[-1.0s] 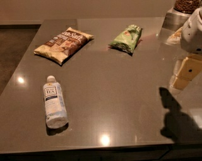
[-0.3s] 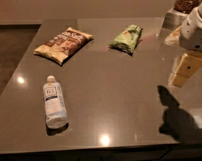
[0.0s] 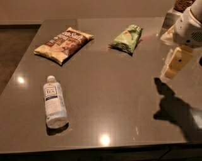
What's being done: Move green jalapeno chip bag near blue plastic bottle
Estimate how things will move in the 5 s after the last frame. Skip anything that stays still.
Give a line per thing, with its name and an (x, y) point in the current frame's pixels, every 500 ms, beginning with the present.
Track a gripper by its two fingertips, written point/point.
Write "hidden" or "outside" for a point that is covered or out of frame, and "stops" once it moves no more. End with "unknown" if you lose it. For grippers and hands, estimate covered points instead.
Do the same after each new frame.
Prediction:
green jalapeno chip bag: (127, 39) (127, 39) (127, 39) (127, 39) (127, 39) (127, 39) (127, 38) (127, 38) (127, 39) (122, 39) (113, 46)
robot gripper: (163, 80)/(161, 38) (154, 71)/(157, 36) (140, 64)/(151, 35) (129, 58)/(144, 34) (123, 53)/(139, 33) (125, 52)/(137, 36) (126, 51)/(135, 39) (128, 49)/(133, 42) (129, 47)/(131, 43) (128, 49)/(128, 45) (122, 54)/(121, 51)

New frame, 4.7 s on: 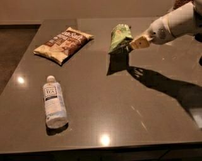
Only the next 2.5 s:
green jalapeno chip bag: (120, 39) (110, 50) (99, 60) (91, 71) (86, 83) (82, 91)
robot gripper: (127, 49)/(127, 46) (119, 57)/(119, 53) (112, 65)/(111, 61) (106, 73)/(105, 68) (102, 82)/(100, 74) (100, 89)/(97, 78)

